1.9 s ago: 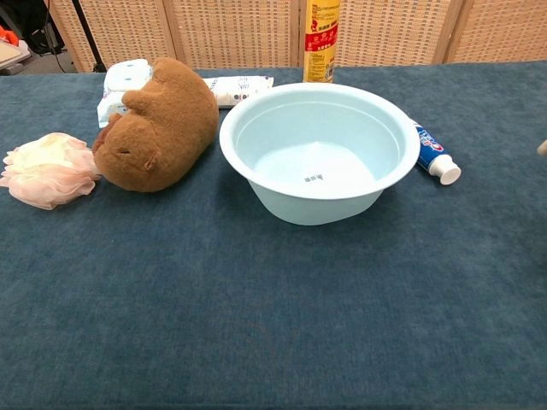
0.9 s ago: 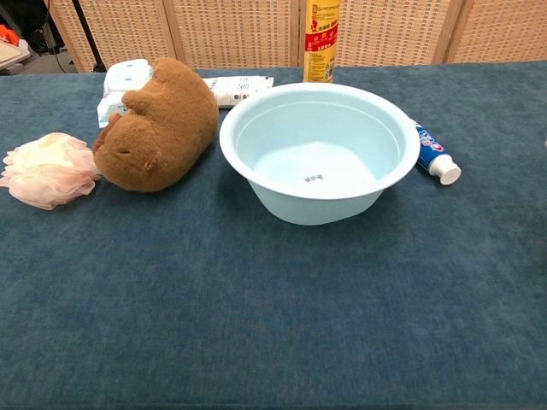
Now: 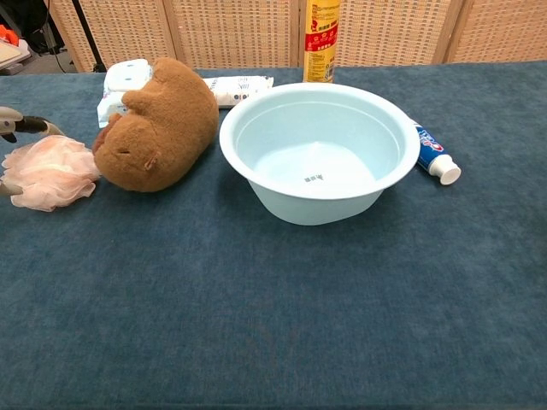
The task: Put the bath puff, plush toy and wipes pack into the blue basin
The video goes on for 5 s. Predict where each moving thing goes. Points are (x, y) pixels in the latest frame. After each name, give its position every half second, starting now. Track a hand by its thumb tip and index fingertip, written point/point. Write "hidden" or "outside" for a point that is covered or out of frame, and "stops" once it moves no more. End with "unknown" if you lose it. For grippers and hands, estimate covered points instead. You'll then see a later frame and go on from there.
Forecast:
pink bath puff: (51, 173) (51, 167) (71, 112) (144, 39) (291, 71) (287, 145) stops
left robot hand: (21, 190)/(64, 137) (23, 179)/(59, 137) (38, 104)/(67, 76) (107, 23)/(137, 5) (267, 68)/(277, 29) (248, 71)/(268, 18) (158, 50)/(175, 0) (62, 90)/(97, 19) (67, 139)/(125, 81) (68, 142)/(141, 91) (80, 155)/(158, 106)

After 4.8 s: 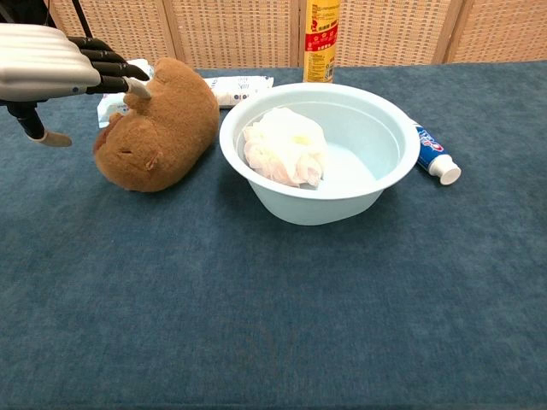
brown plush toy: (158, 127) (165, 128) (171, 125) (167, 102) (168, 57) (238, 27) (333, 67) (335, 85) (344, 135) stops
left robot hand: (70, 143)/(149, 97) (97, 158)/(170, 110) (119, 148)/(183, 106) (113, 115)/(178, 74) (104, 59)/(172, 16) (174, 26)/(239, 0) (273, 75)/(330, 9) (266, 73)/(312, 10) (212, 80)/(259, 4) (135, 72)/(184, 5) (78, 75)/(133, 20)

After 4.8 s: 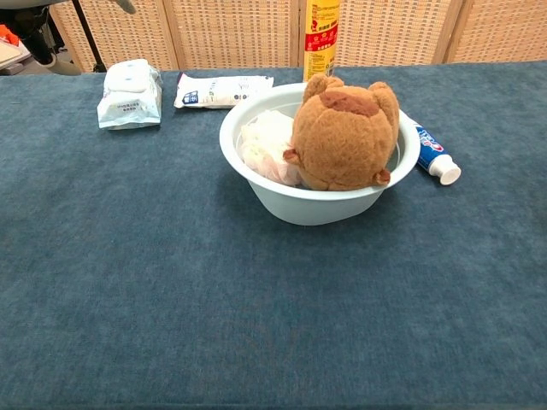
light blue wipes pack: (131, 95) (131, 95) (131, 95) (131, 95) (131, 95) (131, 96) (130, 97) (132, 101) (145, 116) (143, 137) (137, 145)
left robot hand: (79, 72)/(133, 12) (76, 80)/(133, 31) (74, 91)/(131, 50) (83, 100)/(137, 64) (92, 106)/(147, 70) (97, 111)/(152, 77) (103, 110)/(150, 85) (111, 115)/(153, 94) (126, 130)/(168, 111) (99, 152)/(148, 136) (63, 131)/(122, 95)

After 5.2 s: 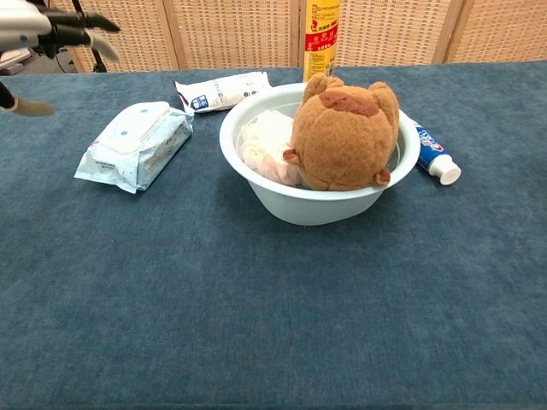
light blue wipes pack: (137, 145) (137, 145) (137, 145) (135, 147) (128, 148) (124, 149) (121, 128) (130, 87) (187, 45) (274, 38) (330, 61)
left robot hand: (53, 110)/(117, 60) (57, 116)/(140, 73) (92, 143)/(175, 114) (97, 154)/(173, 133) (91, 153)/(165, 137) (85, 153)/(157, 136) (81, 130)/(151, 113) (86, 89)/(155, 66) (143, 46)/(210, 17) (236, 37)/(301, 5) (295, 56)/(359, 28)

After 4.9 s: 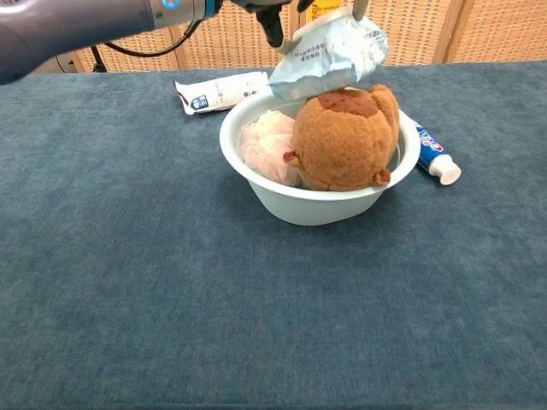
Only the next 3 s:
light blue wipes pack: (329, 56) (328, 79) (317, 76) (310, 75) stops
left robot hand: (293, 49)/(358, 18) (298, 78)/(357, 55) (285, 67)/(341, 43) (280, 32)/(328, 16) (229, 5)/(269, 0) (89, 34)/(118, 0) outside

